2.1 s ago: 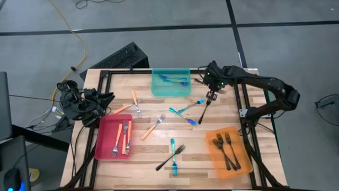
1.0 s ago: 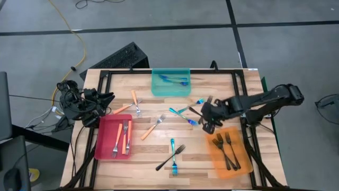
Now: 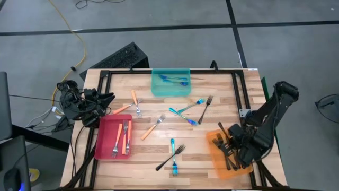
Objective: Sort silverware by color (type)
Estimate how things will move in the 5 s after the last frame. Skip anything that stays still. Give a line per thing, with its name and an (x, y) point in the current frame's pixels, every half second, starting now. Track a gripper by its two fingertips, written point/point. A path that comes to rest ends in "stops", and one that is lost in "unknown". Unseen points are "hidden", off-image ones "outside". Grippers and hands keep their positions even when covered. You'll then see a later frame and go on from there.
black fork: (228, 137) (231, 144) (231, 147) (230, 149) stops
robot's right gripper: (229, 139)/(230, 139) (234, 145)/(235, 144) (233, 148)/(234, 148) (232, 150)/(232, 149) (230, 151)/(231, 150) (230, 151)/(231, 150) (230, 151)/(231, 150) (229, 152)/(231, 151) (229, 152)/(232, 150) (226, 148)/(228, 146) (200, 131)/(202, 129)

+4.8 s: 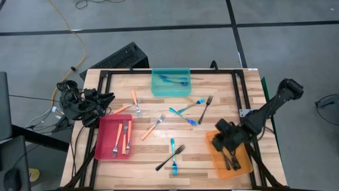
peach-handled fork: (136, 104) (136, 104) (136, 104) (136, 104) (136, 104) (137, 104) (137, 105) (138, 105) (140, 107) (144, 111) (147, 112)
robot's right gripper: (213, 139)/(215, 137) (181, 119)/(182, 116) (159, 106)/(161, 102) (140, 104)/(143, 99) (135, 107)/(138, 103) (135, 108)/(138, 104) (141, 109)/(143, 107) (145, 113)/(145, 113) (145, 112)/(145, 112) (147, 115)/(147, 115) (146, 119)/(148, 114)

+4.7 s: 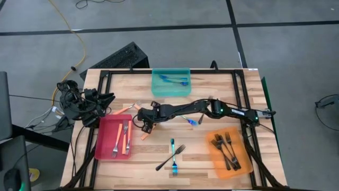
peach-handled fork: (146, 112) (148, 112) (149, 112) (150, 112) (149, 112) (149, 112) (144, 113) (138, 114) (132, 120) (126, 129) (122, 136)
robot's right gripper: (146, 118)/(147, 116) (146, 119)/(147, 112) (145, 116)/(147, 110) (148, 119)/(149, 113) (150, 117)/(150, 116) (148, 115)/(148, 114) (148, 114)/(148, 112) (142, 111)/(143, 110) (133, 118)/(133, 117) (126, 128)/(126, 127) (124, 133)/(123, 133)

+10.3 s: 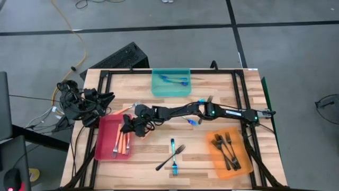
robot's left gripper: (113, 93)/(114, 96) (113, 93)/(114, 96) (113, 94)/(114, 96) (113, 94)/(114, 96) (113, 94)/(114, 96) (112, 92)/(114, 94) (109, 88)/(109, 90) (112, 93)/(111, 96) (109, 89)/(109, 92) (118, 104)/(119, 106) (137, 118)/(136, 123)
robot's right gripper: (124, 133)/(121, 132) (122, 133)/(119, 131) (117, 132)/(115, 129) (120, 122)/(119, 118) (140, 116)/(138, 112) (150, 110)/(149, 106) (175, 107)/(174, 102) (210, 90)/(211, 85) (206, 102)/(206, 98) (190, 110)/(190, 105) (183, 113)/(183, 108)

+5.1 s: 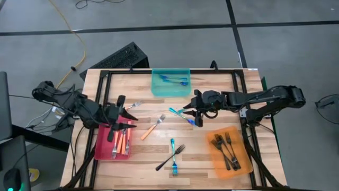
iridescent blue fork: (183, 117) (183, 117) (183, 117) (183, 117) (183, 117) (182, 118) (177, 115) (169, 106) (160, 90) (164, 75) (164, 75)
robot's left gripper: (139, 119)/(138, 125) (144, 122)/(143, 127) (140, 120)/(139, 123) (140, 116)/(140, 120) stops
robot's right gripper: (183, 113)/(183, 109) (179, 113)/(180, 107) (180, 115)/(182, 108) (182, 120)/(184, 114) (184, 119)/(185, 117) (182, 118)/(182, 118) (177, 116)/(177, 115) (169, 108)/(169, 108) (159, 90)/(159, 89) (164, 75)/(164, 75) (164, 76)/(164, 75)

